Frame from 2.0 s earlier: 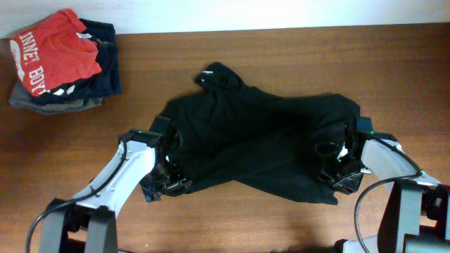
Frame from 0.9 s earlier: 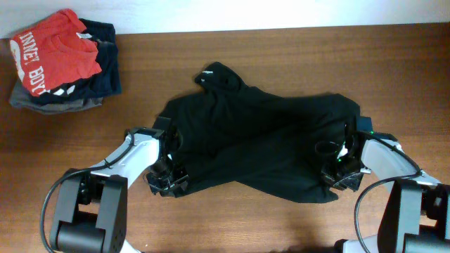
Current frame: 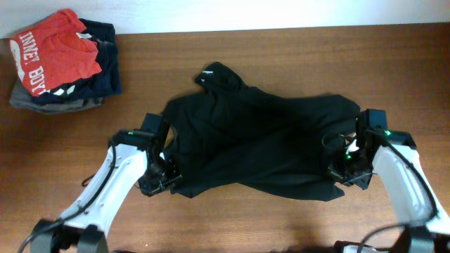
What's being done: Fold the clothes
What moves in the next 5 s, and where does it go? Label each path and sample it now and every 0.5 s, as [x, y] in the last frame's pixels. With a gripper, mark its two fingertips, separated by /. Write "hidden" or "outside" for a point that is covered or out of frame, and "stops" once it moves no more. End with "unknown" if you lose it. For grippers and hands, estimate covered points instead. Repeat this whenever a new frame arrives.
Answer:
robot's left gripper: [171, 188]/[171, 188] [161, 180]/[161, 180] [163, 143]/[163, 143] [169, 125]/[169, 125] [174, 121]/[174, 121] [187, 121]/[208, 115] [193, 81]/[221, 78] [228, 83]/[256, 78] [235, 89]/[261, 82] [238, 89]/[261, 82] [240, 94]/[257, 89]
robot's right gripper: [333, 178]/[334, 178] [349, 186]/[349, 187] [356, 180]/[356, 180] [351, 180]/[351, 181] [349, 176]/[349, 176] [341, 169]/[354, 179] [339, 135]/[368, 156] [332, 141]/[361, 160] [332, 141]/[361, 160] [331, 141]/[361, 159] [337, 122]/[368, 138]

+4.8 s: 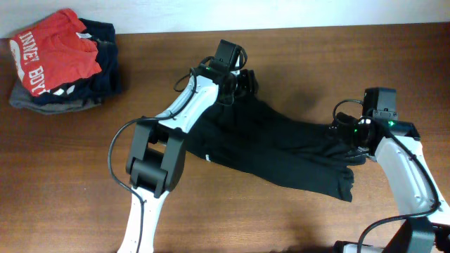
black T-shirt: [262, 140] [262, 140] [262, 140] [262, 139] [262, 131] [255, 110] [253, 110] [253, 114] [252, 120] stops
robot's left gripper: [240, 90]/[258, 85] [241, 93]/[258, 89] [241, 93]/[257, 89] [248, 88]/[252, 87] [235, 69]/[235, 69] [211, 50]/[211, 50] [207, 57]/[207, 57] [198, 70]/[198, 70] [193, 87]/[193, 87] [176, 103]/[188, 101] [165, 92]/[198, 86]
robot's right gripper: [334, 130]/[364, 147] [349, 126]/[378, 143] [342, 127]/[366, 142] [352, 129]/[355, 131] [361, 112]/[361, 112] [368, 93]/[368, 93] [366, 92]/[366, 92] [363, 97]/[363, 97] [362, 102]/[362, 102] [360, 109]/[362, 110] [359, 90]/[384, 104]

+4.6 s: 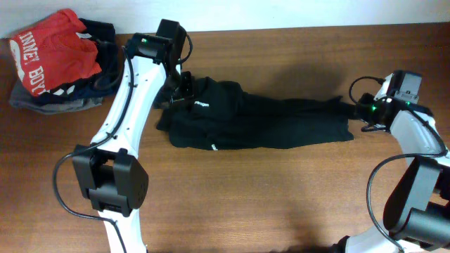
black T-shirt: [250, 120] [250, 120] [250, 120] [250, 120] [250, 120] [250, 122] [250, 122] [250, 122] [254, 122] [263, 123] [268, 125]
robot's left gripper: [166, 106]/[194, 100] [169, 88]/[202, 81] [189, 100]/[217, 97] [206, 103]/[207, 103] [202, 106]/[202, 106] [196, 107]/[196, 107] [164, 109]/[188, 109] [211, 92]/[222, 93] [225, 111]/[225, 111] [214, 114]/[214, 114] [188, 108]/[188, 108]
robot's right gripper: [359, 109]/[365, 113] [357, 90]/[384, 105] [330, 90]/[359, 101] [329, 90]/[358, 101] [327, 98]/[355, 109] [320, 111]/[347, 122] [318, 113]/[344, 123] [302, 105]/[309, 107] [280, 99]/[281, 99] [302, 114]/[303, 114] [322, 118]/[323, 118]

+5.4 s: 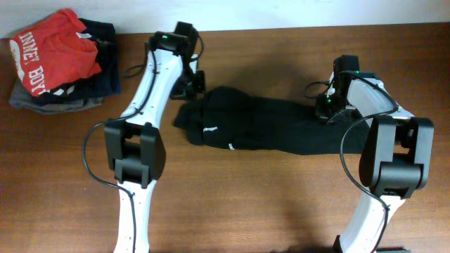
black T-shirt: [270, 125] [271, 125] [272, 126] [260, 124] [246, 121] [231, 118] [222, 119] [217, 121] stops
robot's left gripper: [198, 100]/[198, 100] [233, 108]/[233, 108] [224, 116]/[224, 116] [196, 110]/[196, 110] [176, 110]/[176, 110] [175, 110]/[175, 110] [171, 111]/[171, 111] [160, 113]/[160, 113] [154, 110]/[154, 110] [152, 97]/[152, 97] [187, 100]/[187, 100]
robot's right gripper: [323, 119]/[326, 119] [323, 119]/[326, 119] [334, 117]/[336, 117] [334, 117]/[349, 119] [325, 106]/[347, 111] [312, 116]/[324, 120] [324, 128]/[324, 128] [329, 129]/[329, 129] [316, 131]/[328, 134] [292, 116]/[295, 117] [275, 128]/[278, 128]

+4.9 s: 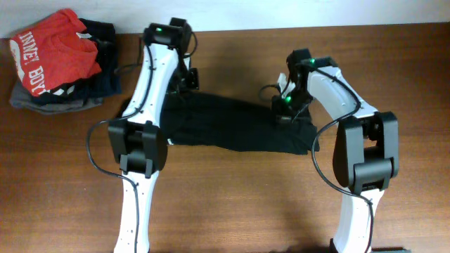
black T-shirt: [217, 121] [217, 121] [218, 122] [218, 122] [218, 122] [218, 122] [218, 122] [217, 122] [240, 125] [255, 127] [252, 127]
robot's left gripper: [186, 99]/[186, 99] [174, 113]/[174, 113] [153, 113]/[153, 113] [147, 94]/[156, 93] [132, 85]/[166, 81] stops
robot's right gripper: [275, 123]/[278, 123] [278, 132]/[282, 132] [282, 132]/[287, 132] [294, 117]/[312, 118] [311, 120]/[344, 123] [299, 135]/[327, 140] [289, 130]/[311, 138] [291, 139]/[294, 141] [312, 140]/[313, 140] [351, 133]/[352, 133] [316, 130]/[317, 130]

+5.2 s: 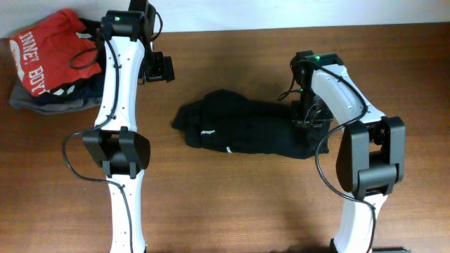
robot's right gripper: [309, 129]/[311, 129] [321, 124]/[322, 124] [309, 119]/[310, 119] [285, 120]/[297, 120] [284, 109]/[300, 109] [301, 102]/[305, 103] [282, 123]/[289, 126] [285, 111]/[297, 117] [311, 115]/[334, 123] [299, 132]/[319, 141] [302, 135]/[305, 137]

